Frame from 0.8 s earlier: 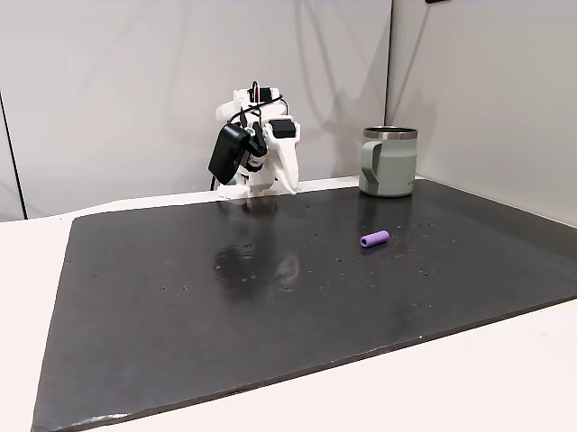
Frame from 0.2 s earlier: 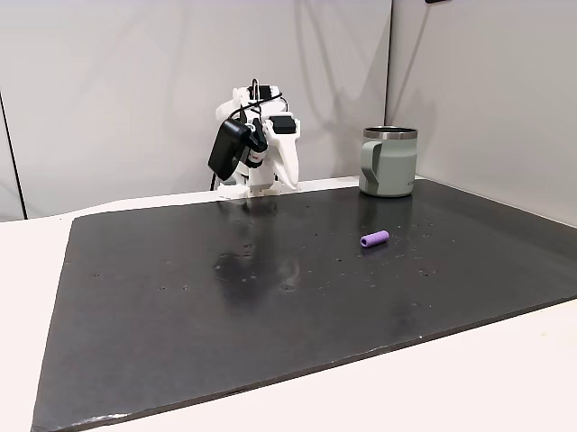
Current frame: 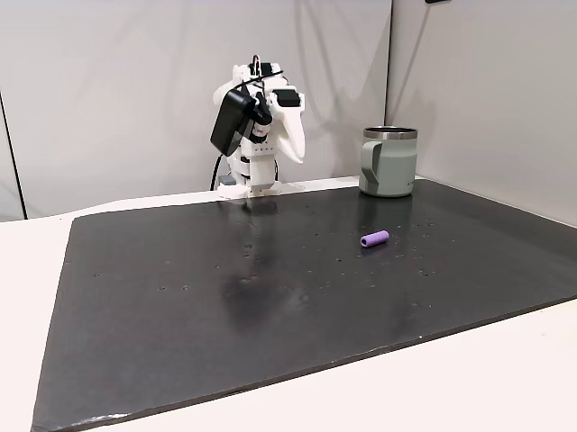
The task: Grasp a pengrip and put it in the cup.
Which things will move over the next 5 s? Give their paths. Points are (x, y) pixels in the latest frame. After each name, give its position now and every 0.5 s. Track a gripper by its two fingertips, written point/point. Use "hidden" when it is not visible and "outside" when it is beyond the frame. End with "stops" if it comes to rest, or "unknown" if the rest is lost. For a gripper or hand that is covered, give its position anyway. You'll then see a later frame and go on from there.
purple pen grip: (374, 239) (374, 239) (374, 239) (374, 239) (375, 239) (376, 239) (377, 239) (381, 173) (390, 127) (398, 116) (394, 118)
white robot gripper: (302, 163)/(298, 161) (325, 137)/(321, 135) (364, 167)/(348, 172) (376, 212)/(355, 210) (377, 227)/(359, 223) (376, 234)/(363, 231) (374, 241)/(366, 238) (379, 175)/(371, 175) (390, 129)/(382, 130) (401, 118)/(394, 121) (396, 121)/(392, 121)

